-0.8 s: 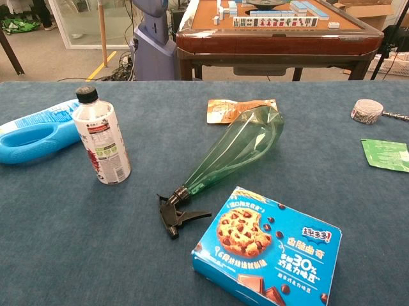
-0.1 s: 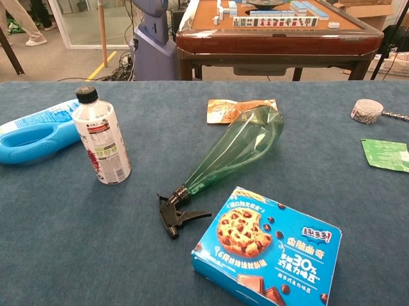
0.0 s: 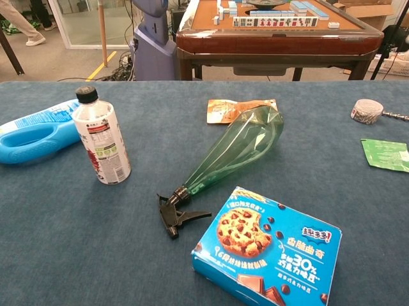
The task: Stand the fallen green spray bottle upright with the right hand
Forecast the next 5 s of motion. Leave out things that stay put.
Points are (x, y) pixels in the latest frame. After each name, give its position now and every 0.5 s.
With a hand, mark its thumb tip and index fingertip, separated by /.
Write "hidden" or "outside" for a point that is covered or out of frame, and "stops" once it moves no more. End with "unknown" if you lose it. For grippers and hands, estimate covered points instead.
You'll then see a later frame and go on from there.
green spray bottle: (228, 159) (228, 159) (228, 159) (228, 159) (228, 159) (228, 156) (235, 140) (249, 110) (265, 84) (287, 87) (301, 100)
silver five-fingered robot hand: outside (304, 133)/(246, 80) (251, 149)/(192, 112) (235, 167)/(179, 140) (227, 181)/(176, 163) (225, 181)/(186, 167) (231, 161)/(201, 145) (250, 120)/(225, 98) (271, 77)/(258, 56) (299, 66)/(284, 56) (309, 80)/(291, 72)

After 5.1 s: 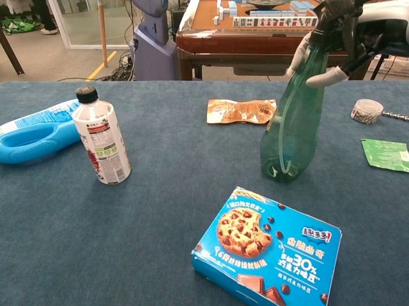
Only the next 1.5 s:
silver five-fingered robot hand: (307, 83)/(289, 75) (314, 99)/(288, 72) (324, 103)/(296, 64) (382, 87)/(351, 52)

